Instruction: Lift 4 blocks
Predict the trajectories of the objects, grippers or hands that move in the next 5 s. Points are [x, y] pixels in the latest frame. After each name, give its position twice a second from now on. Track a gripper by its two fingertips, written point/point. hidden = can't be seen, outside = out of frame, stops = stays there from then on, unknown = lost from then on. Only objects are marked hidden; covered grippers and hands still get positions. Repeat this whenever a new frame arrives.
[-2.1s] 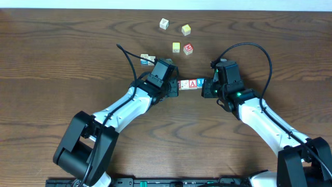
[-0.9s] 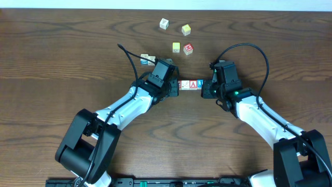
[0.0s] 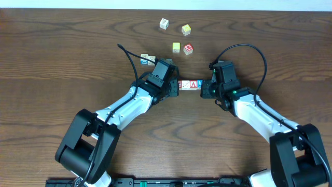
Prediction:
red A block: [193, 85] [192, 86] [193, 86] [193, 87] [193, 88] [193, 89] [193, 89] stops
blue T block: [201, 85] [200, 85] [200, 85] [200, 86] [201, 88] [201, 88] [200, 89] stops
robot's left gripper: [174, 85]/[174, 85] [174, 87]/[174, 87] [175, 88]/[175, 88] [175, 89]/[175, 88] [175, 88]/[175, 88] [175, 88]/[175, 88] [174, 90]/[175, 90] [174, 90]/[174, 90] [173, 92]/[173, 92] stops
robot's right gripper: [204, 85]/[204, 85] [203, 85]/[203, 85] [204, 85]/[204, 85] [204, 86]/[204, 86] [204, 88]/[204, 88] [204, 89]/[204, 89] [204, 89]/[204, 89] [203, 90]/[203, 90] stops

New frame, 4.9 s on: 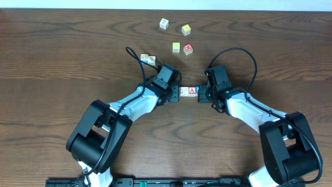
white picture block: [185, 91] [184, 93] [182, 93] [181, 93] [180, 93] [179, 94] [178, 94] [179, 95] [182, 95] stops
red A block: [192, 91] [191, 93] [190, 93] [189, 93] [188, 93] [187, 94] [185, 95] [187, 95] [189, 95] stops
blue T block: [200, 91] [199, 92] [197, 93] [196, 93] [195, 93] [194, 94] [192, 95] [194, 95] [196, 95] stops
robot's left gripper: [172, 92]/[173, 92] [172, 95]/[172, 95] [170, 95]/[171, 95] [168, 95]/[169, 95] [167, 94]/[168, 94] [167, 94]/[167, 94] [164, 94]/[165, 94] [166, 96]/[167, 96] [169, 97]/[170, 97] stops
robot's right gripper: [203, 92]/[203, 92] [202, 94]/[202, 94] [201, 94]/[201, 94] [200, 95]/[200, 95] [199, 95]/[199, 95] [198, 95]/[198, 95] [196, 96]/[196, 96] [199, 95]/[199, 95] [202, 95]/[202, 95] stops

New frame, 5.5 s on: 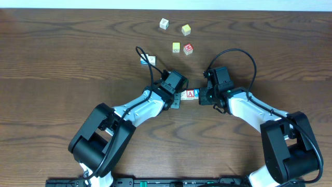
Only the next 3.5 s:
robot's left gripper: [169, 97]/[170, 97] [169, 97]/[170, 97] [169, 97]/[170, 97] [167, 96]/[167, 96] [162, 94]/[162, 94] [115, 68]/[116, 68] [49, 117]/[51, 116] [36, 130]/[56, 124]
robot's right gripper: [204, 94]/[204, 94] [210, 94]/[210, 94] [215, 85]/[215, 85] [216, 87]/[216, 87] [216, 87]/[216, 87] [218, 87]/[218, 87] [222, 80]/[227, 79] [216, 74]/[240, 74]

